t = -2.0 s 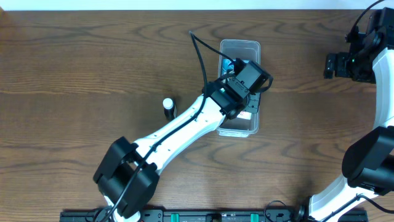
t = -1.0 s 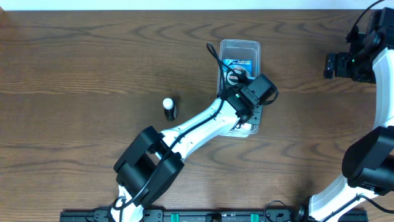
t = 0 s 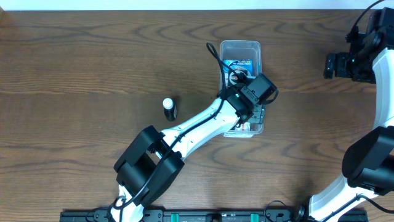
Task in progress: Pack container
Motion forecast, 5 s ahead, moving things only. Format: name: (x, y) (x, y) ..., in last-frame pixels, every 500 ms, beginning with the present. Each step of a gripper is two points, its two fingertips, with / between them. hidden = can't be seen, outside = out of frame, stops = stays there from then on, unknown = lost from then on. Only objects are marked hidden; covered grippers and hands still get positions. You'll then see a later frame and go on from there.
robot's left gripper: (237, 108)/(259, 112) (222, 91)/(250, 97) (156, 81)/(186, 85) (149, 85)/(178, 91) (154, 96)/(180, 101) (155, 105)/(181, 108) (157, 106)/(183, 109) (158, 107)/(183, 110) (161, 108)/(180, 110) (164, 107)/(178, 108) (166, 107)/(175, 108)

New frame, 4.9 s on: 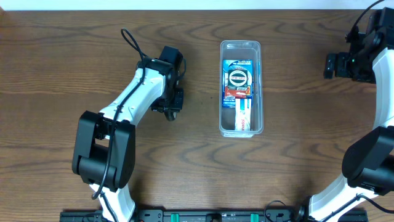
small dark bottle with white cap: (169, 110) (167, 113) hidden hidden hidden (228, 113) (228, 114) stops
robot's left gripper: (166, 107)/(176, 108) (165, 111)/(173, 112) (186, 91)/(195, 92) (230, 99)/(239, 101) (233, 101)/(241, 102) (230, 104)/(238, 105) (227, 109)/(235, 110) (225, 109)/(236, 110) (226, 108)/(237, 109) (233, 92)/(249, 95) (202, 78)/(236, 84)

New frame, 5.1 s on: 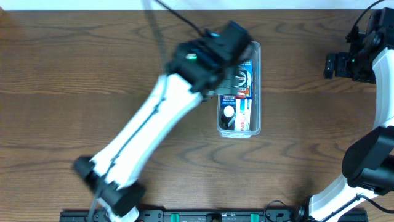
robot's left gripper: (188, 78)/(224, 82) (129, 98)/(173, 100) (111, 131)/(150, 134) (123, 153)/(158, 154) (126, 149)/(161, 156) (127, 139)/(160, 150) (125, 136)/(157, 147) (123, 132)/(155, 141) (124, 129)/(154, 135) (119, 121)/(151, 127) (116, 123)/(148, 127)

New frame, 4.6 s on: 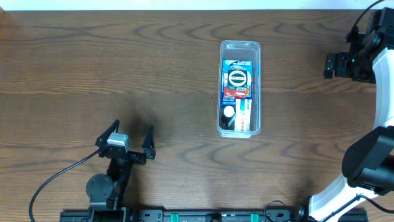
robot's right gripper: (326, 73)/(358, 77) (326, 73)/(358, 77) (326, 73)/(358, 77) (326, 73)/(358, 77) (326, 72)/(358, 76) (328, 56)/(371, 54) (348, 76)/outside (313, 93)/(359, 84) (296, 112)/(336, 104) (291, 120)/(330, 112) (286, 122)/(323, 114)

